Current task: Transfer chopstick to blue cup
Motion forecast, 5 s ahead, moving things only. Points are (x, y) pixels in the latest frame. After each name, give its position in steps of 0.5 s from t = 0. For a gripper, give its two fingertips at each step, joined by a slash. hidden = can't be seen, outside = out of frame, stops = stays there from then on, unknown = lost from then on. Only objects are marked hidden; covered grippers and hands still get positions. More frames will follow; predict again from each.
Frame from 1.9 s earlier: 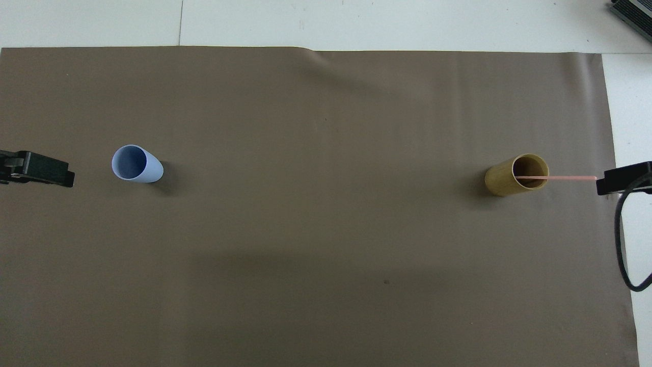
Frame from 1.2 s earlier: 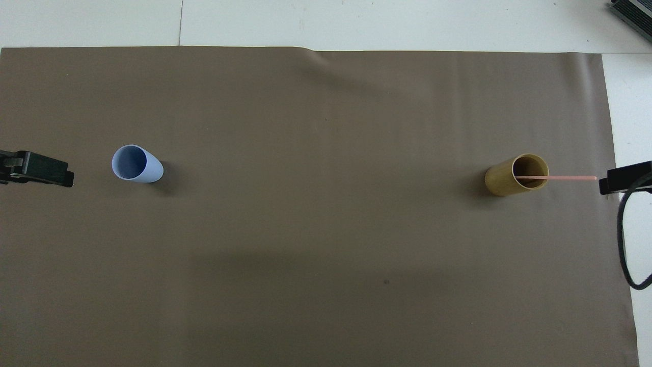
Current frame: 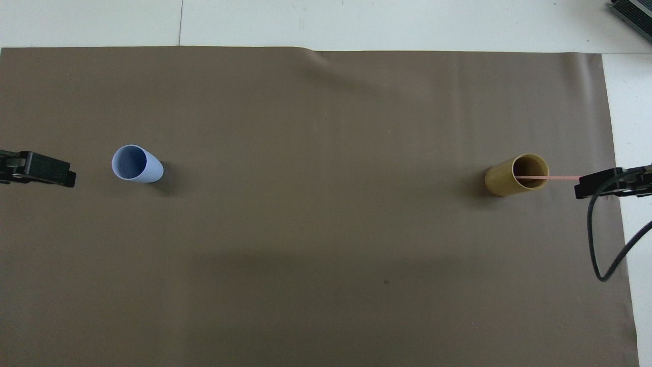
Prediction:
blue cup: (138, 164) (138, 164) (138, 164) (138, 164) (138, 164) (138, 164) (138, 164) (138, 165) (141, 167) (183, 176) (274, 199)
robot's left gripper: (67, 179)/(7, 176) (68, 178)/(7, 176) (66, 167)/(5, 165) (51, 158)/outside (68, 142)/(16, 141) (105, 152)/(62, 151) (126, 163)/(88, 163) (133, 168)/(101, 168) (122, 169)/(119, 169) (162, 172)/(159, 172) (263, 200)/(261, 200)
robot's right gripper: (638, 190)/(581, 192) (642, 176)/(584, 178) (645, 180)/(587, 182) (645, 180)/(586, 182) (645, 180)/(586, 182) (645, 180)/(587, 182) (645, 180)/(587, 182) (643, 180)/(585, 183) (643, 181)/(585, 184) (631, 169)/(584, 195) (595, 147)/(583, 191)

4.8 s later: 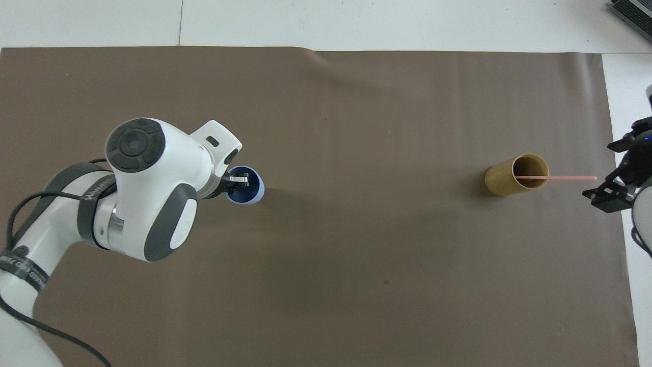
blue cup: (244, 186) (305, 216) (323, 230) stops
pink chopstick: (550, 177) (550, 177) (550, 177) (550, 178) (548, 184) (547, 184) (558, 184) (581, 196) (541, 207) (434, 218) (379, 234)
tan cylindrical cup: (517, 175) (517, 175) (517, 175) (517, 175) (515, 179) (510, 191) stops
robot's left gripper: (231, 187)/(229, 187) (300, 221)/(298, 221) (309, 228)/(306, 228) (322, 225)/(289, 225) (296, 217)/(252, 218) (208, 176)/(159, 175) (100, 160)/(41, 155) (73, 170)/(11, 166) stops
robot's right gripper: (612, 149)/(590, 193) (569, 155)/(565, 196) (574, 172)/(573, 209) (581, 177)/(581, 205) (582, 190)/(582, 193) (586, 187)/(586, 189) (606, 185)/(606, 188) outside (605, 215)/(604, 218) (469, 234)/(468, 237) (395, 270)/(394, 272)

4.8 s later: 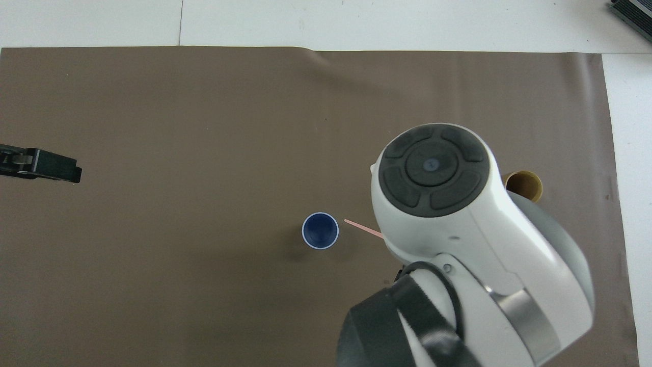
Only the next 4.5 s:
pink chopstick: (379, 234) hidden hidden hidden hidden (338, 245) stops
robot's right gripper: (423, 255)/(422, 258) (378, 277)/(376, 280) (369, 263)/(368, 265) (360, 256)/(358, 258) (361, 242)/(343, 268) (410, 209)/(373, 242) (511, 169)/(460, 185) (588, 163)/(532, 160) outside/(595, 170) outside/(599, 173)

